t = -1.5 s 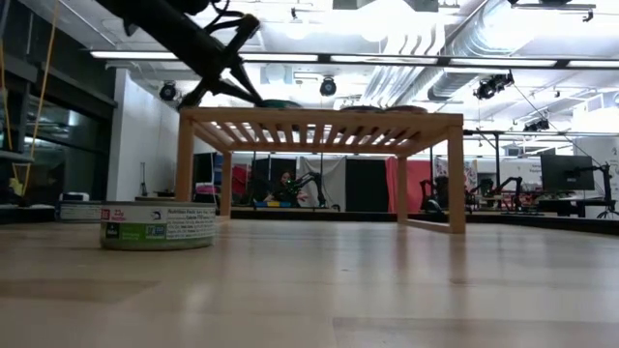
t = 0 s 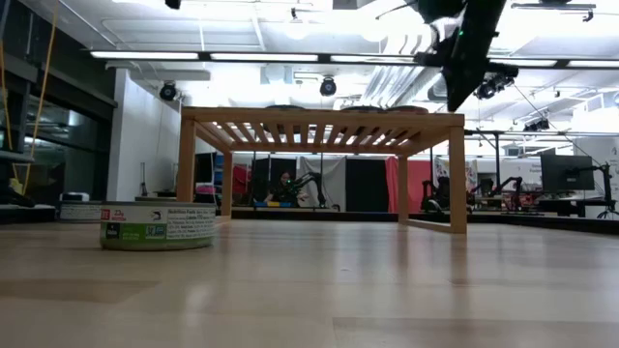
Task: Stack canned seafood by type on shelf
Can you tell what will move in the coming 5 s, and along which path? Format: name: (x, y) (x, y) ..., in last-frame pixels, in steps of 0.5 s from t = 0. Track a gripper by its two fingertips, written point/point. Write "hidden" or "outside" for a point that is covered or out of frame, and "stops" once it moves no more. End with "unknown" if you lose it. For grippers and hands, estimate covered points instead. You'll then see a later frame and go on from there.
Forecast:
robot's right gripper: (450, 114)/(450, 114) (424, 132)/(424, 132) (420, 128)/(420, 128) (452, 87)/(452, 87) (473, 49)/(473, 49) outside outside outside outside (491, 66)/(491, 66) outside/(614, 17)

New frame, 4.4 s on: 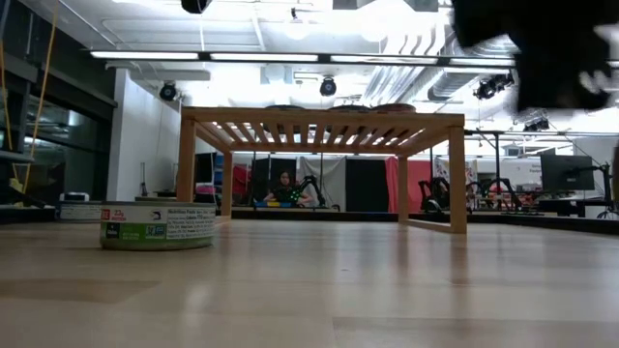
pink and blue salmon can: hidden (617, 184) (617, 192) (616, 201) (617, 203) (617, 203) (616, 177) (507, 91) (358, 36) (379, 75) (383, 87)
robot's right gripper: (517, 110)/(517, 110) outside outside outside/(590, 185) outside/(561, 134) outside/(595, 165) outside/(598, 186) outside (395, 33)/(408, 44) (389, 65)/(400, 77) (389, 78)/(403, 90)

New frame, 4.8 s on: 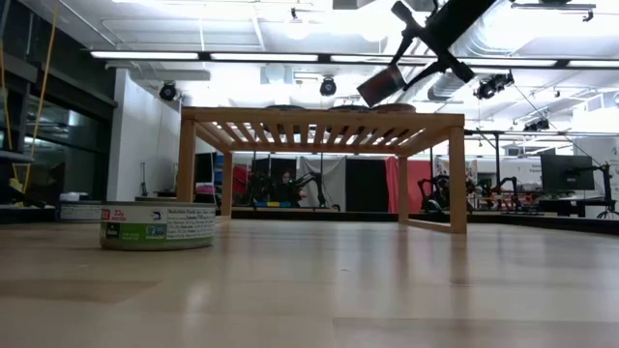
pink and blue salmon can: (381, 86) (385, 89) (385, 89) (388, 90) (386, 90) (390, 93) stops
green tuna can: (158, 226) (158, 226) (158, 226) (158, 226) (158, 226) (158, 226) (158, 226) (158, 226) (158, 226) (160, 226) (186, 228)
robot's left gripper: outside outside outside outside outside outside outside outside outside (152, 180)/(152, 180) (191, 211)/(191, 211)
robot's right gripper: (388, 76)/(401, 88) (389, 80)/(403, 92) (390, 80)/(403, 92) (384, 75)/(408, 96) (381, 72)/(406, 95) (386, 75)/(411, 97) (388, 74)/(414, 96) (407, 48)/(433, 68) (446, 81)/(469, 97) (459, 124)/(460, 125) (419, 122)/(419, 122)

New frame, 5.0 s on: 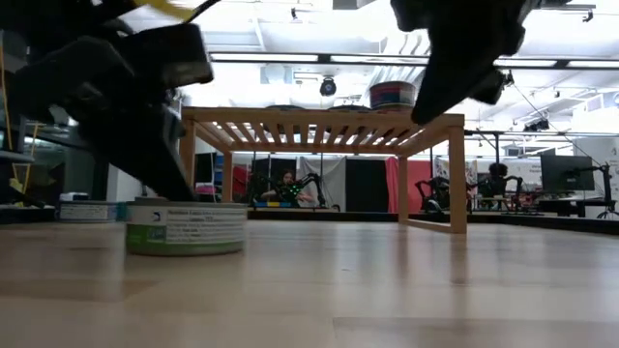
green tuna can: (186, 228) (244, 231) (244, 231) (244, 231) (206, 197) (204, 179) (236, 193) (245, 193) (248, 193) (250, 193) (198, 70)
robot's left gripper: (191, 211)/(191, 211) (283, 157)/(283, 157) (155, 183)/(155, 183) (202, 202)/(202, 202) (180, 240)/(180, 240) (188, 236)/(188, 236) (249, 184)/(249, 184) (170, 107)/(170, 107) outside outside outside
robot's right gripper: (419, 122)/(419, 122) (493, 111)/(493, 111) (363, 237)/(363, 237) (323, 250)/(323, 250) (250, 153)/(250, 153) (232, 131)/(232, 131) (229, 134)/(229, 134) (237, 2)/(238, 11) (266, 87)/(241, 113) (274, 179)/(247, 179) (202, 61)/(200, 61)

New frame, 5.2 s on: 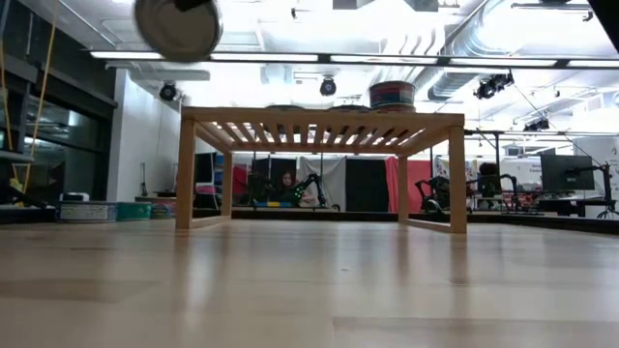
green tuna can: (178, 21) (235, 84) (236, 99) (233, 98) (237, 107) stops
robot's left gripper: outside outside outside outside outside outside outside outside (218, 69)/(218, 69) (235, 99)/(235, 99) (232, 98)/(232, 98)
robot's right gripper: (185, 5)/(190, 2) (233, 76)/(237, 69) (232, 101)/(236, 90) (227, 96)/(235, 89) (231, 96)/(241, 89) (282, 76)/(287, 76) (336, 85)/(336, 85) (313, 83)/(313, 83) (342, 8)/(342, 8) outside outside

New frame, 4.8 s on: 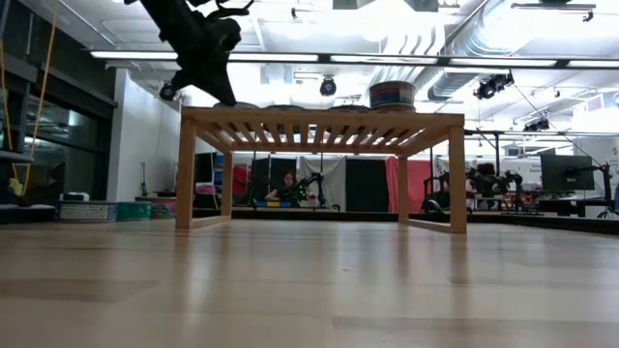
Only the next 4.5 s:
blue tuna can: hidden hidden hidden hidden hidden hidden hidden (205, 232) (232, 231) (258, 230)
robot's left gripper: (233, 103)/(233, 103) (211, 68)/(211, 68) (94, 19)/(94, 19) outside outside outside outside (292, 146)/(292, 146) (252, 92)/(252, 92) (238, 199)/(238, 199)
robot's right gripper: outside outside outside outside outside outside outside outside (432, 62)/(432, 72) (366, 204)/(375, 212)

